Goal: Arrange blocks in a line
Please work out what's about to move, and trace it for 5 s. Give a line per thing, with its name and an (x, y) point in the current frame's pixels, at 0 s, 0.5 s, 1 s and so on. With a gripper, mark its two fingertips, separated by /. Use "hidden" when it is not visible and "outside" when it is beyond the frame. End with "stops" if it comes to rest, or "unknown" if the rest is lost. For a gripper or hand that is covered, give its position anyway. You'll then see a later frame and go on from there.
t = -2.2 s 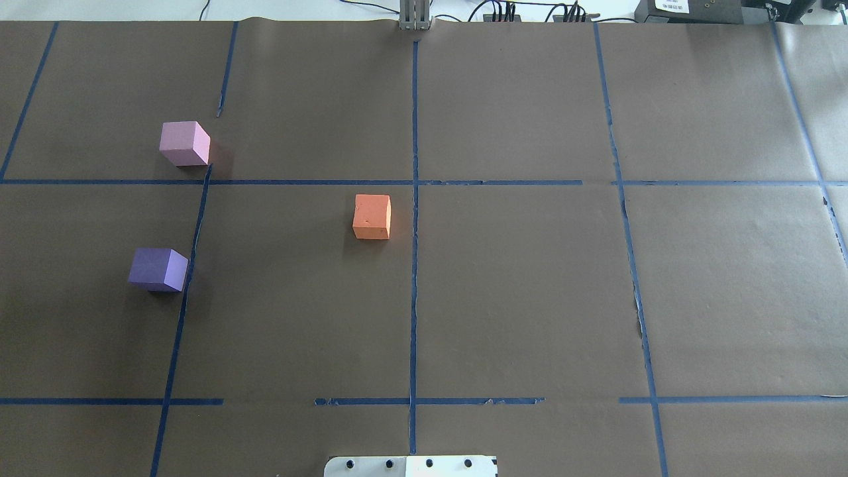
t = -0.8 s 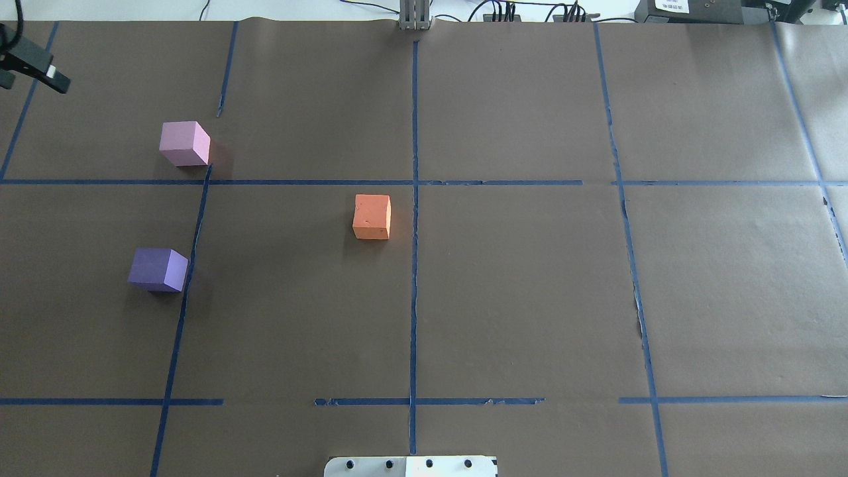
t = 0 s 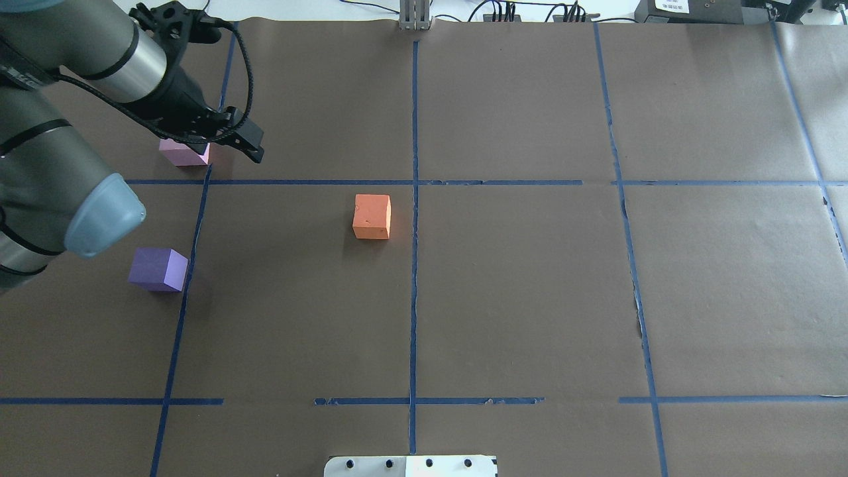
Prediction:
orange cube: (372, 216) (372, 216) (372, 216) (372, 216) (372, 216) (372, 216) (372, 216) (371, 208) (310, 195) (246, 181) (189, 170)
robot's left gripper: (207, 150)/(259, 159) (283, 195)/(337, 198) (329, 201)/(380, 200) (338, 207)/(389, 207) (342, 212)/(391, 213) (345, 213)/(393, 214) (349, 213)/(395, 214) (358, 209)/(386, 210) (325, 189)/(354, 191) (237, 182)/(265, 184) (175, 165)/(203, 169)

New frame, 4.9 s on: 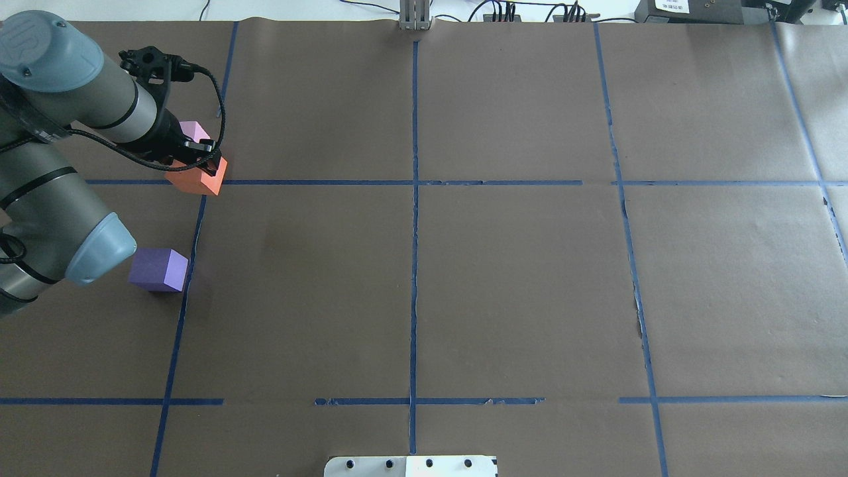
orange cube: (197, 171) (170, 174) (162, 186) (160, 193) (159, 197) (158, 200) (163, 203) (170, 207) stops
robot's left gripper: (185, 167)/(213, 171) (155, 167)/(183, 172) (150, 183)/(177, 187) (148, 192)/(175, 195) (144, 198)/(172, 200) (146, 200)/(173, 201) (150, 201)/(177, 201) (155, 206)/(183, 205) (151, 205)/(186, 205) (145, 202)/(190, 202) (137, 183)/(187, 185)

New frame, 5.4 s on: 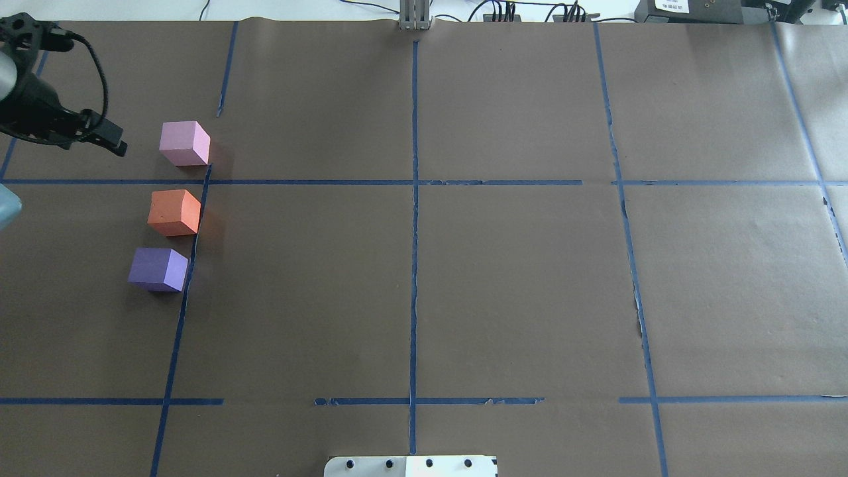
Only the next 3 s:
robot's left gripper: (73, 146)/(125, 154) outside outside outside outside stops

